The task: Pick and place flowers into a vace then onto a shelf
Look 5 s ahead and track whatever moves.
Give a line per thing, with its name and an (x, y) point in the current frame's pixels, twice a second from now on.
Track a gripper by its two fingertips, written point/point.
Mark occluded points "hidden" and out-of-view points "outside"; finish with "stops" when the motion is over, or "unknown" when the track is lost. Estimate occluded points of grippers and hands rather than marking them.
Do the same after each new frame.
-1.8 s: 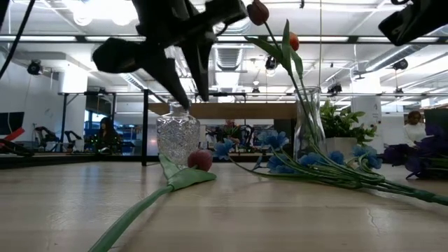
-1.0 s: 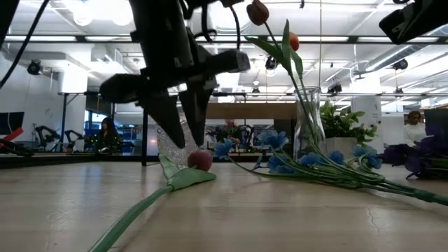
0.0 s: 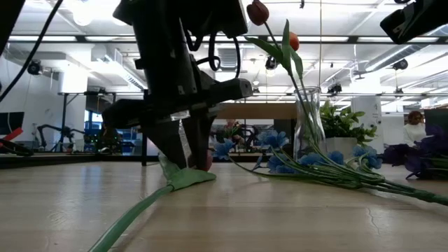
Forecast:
pink tulip: (169, 187) (165, 186) (147, 183) hidden hidden (290, 18) (311, 28) (315, 35) (300, 42) (299, 46) (302, 47)
robot's left gripper: (183, 167)/(197, 165) (181, 176)/(194, 175) (186, 171)/(186, 171) (191, 120)/(192, 120) (246, 8)/(247, 7) outside outside outside outside outside outside
robot's right gripper: (404, 40)/(403, 41) (405, 41)/(403, 42) (405, 41)/(403, 42) (405, 41)/(403, 42) (400, 43)/(399, 44) (397, 45)/(395, 45) (397, 45)/(396, 45) (395, 46)/(393, 46) (395, 49)/(394, 49) (396, 52)/(395, 53) (396, 52)/(395, 53)

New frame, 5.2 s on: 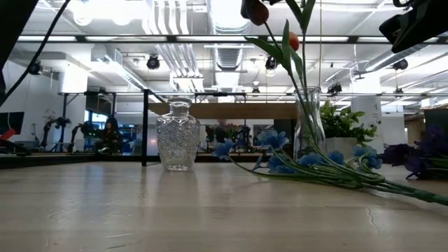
pink tulip: (304, 48) (305, 50) (304, 55) (302, 56) (303, 54) (306, 54) (310, 59) (317, 72) (309, 73) stops
robot's left gripper: outside outside (295, 5)/(300, 0) (288, 4)/outside outside (280, 5)/outside (276, 15)/outside (284, 6)/outside outside outside outside
robot's right gripper: (396, 52)/(395, 53) (396, 53)/(395, 53) (396, 53)/(395, 53) (397, 53)/(395, 53) (396, 53)/(395, 54) (396, 53)/(395, 54) (396, 53)/(395, 54) (397, 53)/(396, 54) (397, 53)/(396, 54) (399, 52)/(398, 53) (378, 50)/(378, 51)

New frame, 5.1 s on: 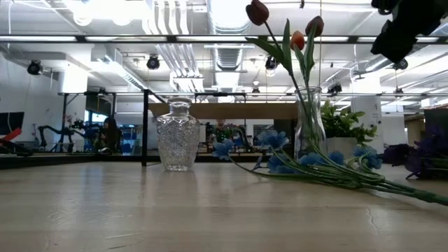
pink tulip: (307, 74) (307, 74) (307, 74) (307, 74) (307, 74) (307, 74) (307, 74) (307, 74) (306, 75) (303, 66) (295, 44)
dark red tulip: (285, 62) (285, 62) (285, 62) (285, 62) (285, 62) (285, 62) (285, 62) (285, 62) (284, 62) (283, 52) (282, 40)
orange tulip: (305, 79) (305, 79) (305, 79) (305, 79) (305, 79) (305, 79) (305, 79) (305, 79) (304, 80) (302, 70) (294, 50)
tall smooth glass vase: (309, 128) (309, 128) (309, 128) (309, 128) (309, 128) (309, 128) (309, 128) (309, 128) (309, 128) (304, 118) (292, 90)
robot's left gripper: outside (166, 11)/outside (151, 27)/(157, 11) (140, 23)/(145, 5) (140, 24)/(146, 7) (141, 26)/(147, 9) (141, 27)/(147, 11) (140, 31)/(146, 15) (140, 33)/(146, 17) stops
robot's right gripper: (373, 53)/(373, 54) (364, 87)/(362, 90) (340, 89)/(338, 97) (329, 101)/(328, 109) (320, 104)/(322, 114) (314, 103)/(318, 113) (303, 107)/(308, 114) (300, 106)/(304, 113) (300, 106)/(304, 112) (296, 94)/(300, 99) (282, 59)/(287, 66)

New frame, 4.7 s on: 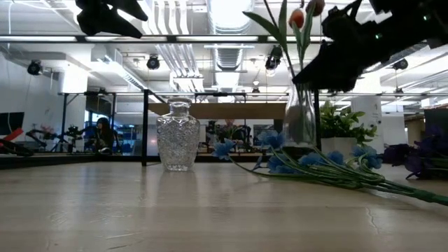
pink tulip: (302, 60) (290, 34) (286, 36) (275, 38) (265, 41) (263, 52) (264, 55) (265, 56) (266, 56) (267, 56) (268, 53)
dark red tulip: (283, 45) (281, 36) (282, 34) (267, 32) (252, 31) (243, 41) (243, 44) (245, 46) (246, 47) stops
orange tulip: (300, 63) (289, 41) (284, 38) (272, 40) (260, 42) (257, 53) (258, 57) (259, 58) stops
tall smooth glass vase: (300, 111) (286, 77) (282, 50) (272, 56) (261, 62) (257, 76) (259, 82) stops
robot's right gripper: (292, 82)/(296, 88) (280, 51)/(284, 58) (275, 29)/(281, 35) (271, 30)/(277, 36) (252, 47)/(259, 52) (246, 62)/(253, 66) (249, 66)/(256, 70) (251, 69)/(258, 73) (251, 72)/(259, 76) (251, 72)/(259, 76) (256, 73)/(265, 76)

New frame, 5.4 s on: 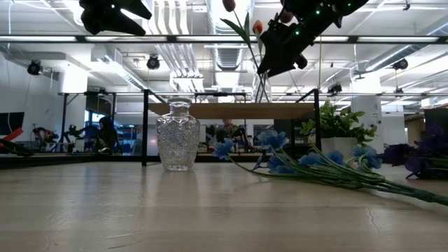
purple flower bunch: (423, 157) (423, 157) (423, 157) (423, 157) (423, 157) (423, 157) (423, 157) (423, 157) (423, 157) (419, 157) (414, 157)
robot's left gripper: (143, 32)/(149, 18) (143, 32)/(149, 18) (143, 32)/(149, 18) (144, 34)/(150, 20) (147, 41)/(153, 30) (147, 40)/(153, 35) stops
robot's right gripper: (258, 74)/(266, 77) (271, 67)/(279, 71) (312, 35)/(315, 46) (364, 9)/(361, 30) (425, 21)/(430, 44) outside outside outside outside outside outside

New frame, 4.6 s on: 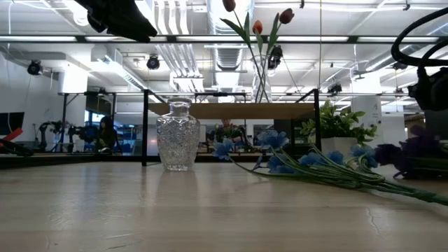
purple flower bunch: (418, 157) (413, 157) (412, 157) (412, 157) (412, 157) (412, 157) (406, 157) (392, 123) (332, 57) (319, 25) (316, 15)
robot's left gripper: (148, 40)/(154, 34) (149, 39)/(155, 33) (149, 38)/(156, 32) (149, 38)/(156, 32) (149, 38)/(156, 32) (149, 38)/(156, 32) (149, 38)/(156, 32) (150, 37)/(158, 30) (151, 37)/(158, 30) (143, 32)/(154, 26) (131, 27)/(143, 20)
robot's right gripper: outside outside (433, 138)/outside (402, 143)/(427, 148) (402, 146)/(422, 150) (410, 148)/(415, 149) (397, 138)/(397, 138) (373, 90)/(373, 90) (335, 22)/(335, 22) outside outside

